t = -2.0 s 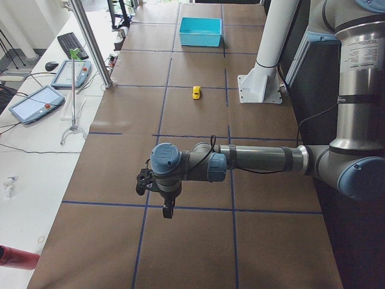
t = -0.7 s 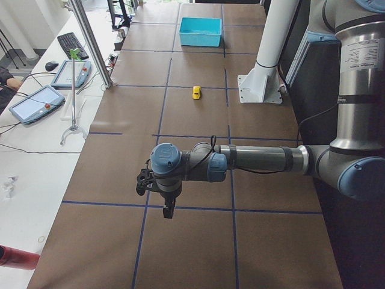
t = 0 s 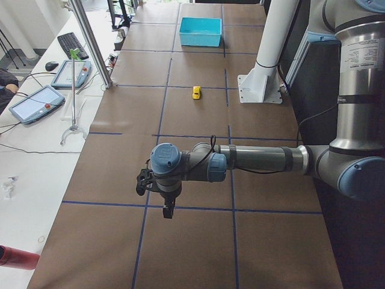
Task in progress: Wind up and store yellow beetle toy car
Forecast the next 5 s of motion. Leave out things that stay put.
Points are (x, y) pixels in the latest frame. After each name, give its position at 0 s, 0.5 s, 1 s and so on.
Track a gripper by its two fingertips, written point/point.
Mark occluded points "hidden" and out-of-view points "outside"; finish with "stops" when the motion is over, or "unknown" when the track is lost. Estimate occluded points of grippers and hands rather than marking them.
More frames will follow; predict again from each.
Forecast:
robot's left gripper: (171, 214)/(175, 191) (170, 195)/(176, 175) (170, 152)/(181, 137) (165, 114)/(179, 106) (173, 97)/(189, 93) (178, 91)/(193, 90) (176, 87)/(191, 88) (186, 84)/(200, 84) (190, 85)/(204, 85) (189, 87)/(203, 87) (190, 88)/(203, 88)

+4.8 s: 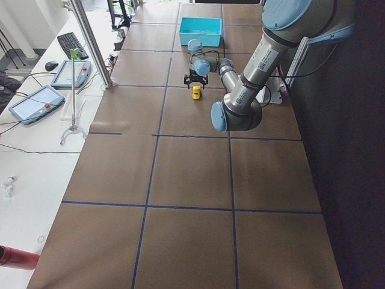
yellow beetle toy car: (196, 93) (196, 93) (196, 93) (196, 92) (194, 91) (192, 89) (191, 90) (191, 90) (191, 92) (190, 96) (189, 100)
robot's left gripper: (190, 88)/(203, 88) (190, 88)/(203, 88) (191, 88)/(204, 89) (192, 89)/(203, 89) (193, 88)/(200, 89) (189, 86)/(196, 86) (188, 86)/(196, 87) (188, 84)/(195, 85) (189, 86)/(196, 87) (189, 90)/(197, 91) (188, 95)/(196, 96)

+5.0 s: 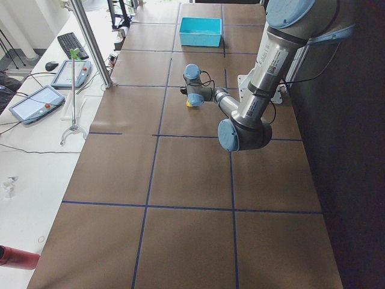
yellow beetle toy car: (189, 100) (192, 102) (194, 104) (197, 91) (201, 70) (205, 50) stops
robot's left gripper: (188, 95)/(196, 96) (187, 106)/(195, 107) (183, 116)/(196, 116) (179, 119)/(194, 119) (173, 120)/(187, 116) (170, 115)/(184, 107) (163, 131)/(175, 119) (158, 161)/(167, 145) (157, 190)/(162, 170) (169, 212)/(171, 190) (180, 219)/(180, 197)
robot's right gripper: outside outside outside outside outside outside outside outside outside (203, 15)/(194, 11) (204, 31)/(193, 29)

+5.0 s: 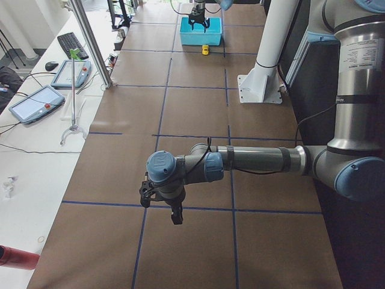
yellow beetle toy car: (205, 50) (205, 50) (205, 50) (205, 50) (205, 47) (205, 40) (205, 32) (204, 26) (201, 25) (200, 27) (200, 30)
robot's right gripper: (204, 31)/(193, 29) (209, 41)/(197, 40) (210, 45)/(199, 44) (210, 47)/(199, 46) (208, 47)/(200, 47) (209, 43)/(204, 43) (210, 30)/(204, 29) (206, 25)/(200, 25) (203, 22)/(198, 23) (200, 27)/(195, 27) (201, 30)/(196, 30)

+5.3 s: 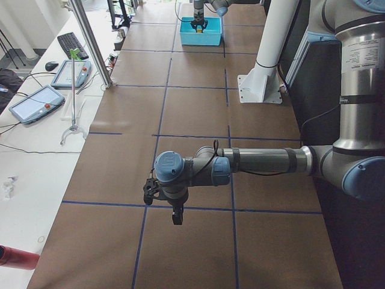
robot's right gripper: (202, 31)/(197, 31) (202, 32)/(197, 32) (203, 32)/(197, 32) (206, 27)/(196, 27) (206, 8)/(196, 6) outside outside stops

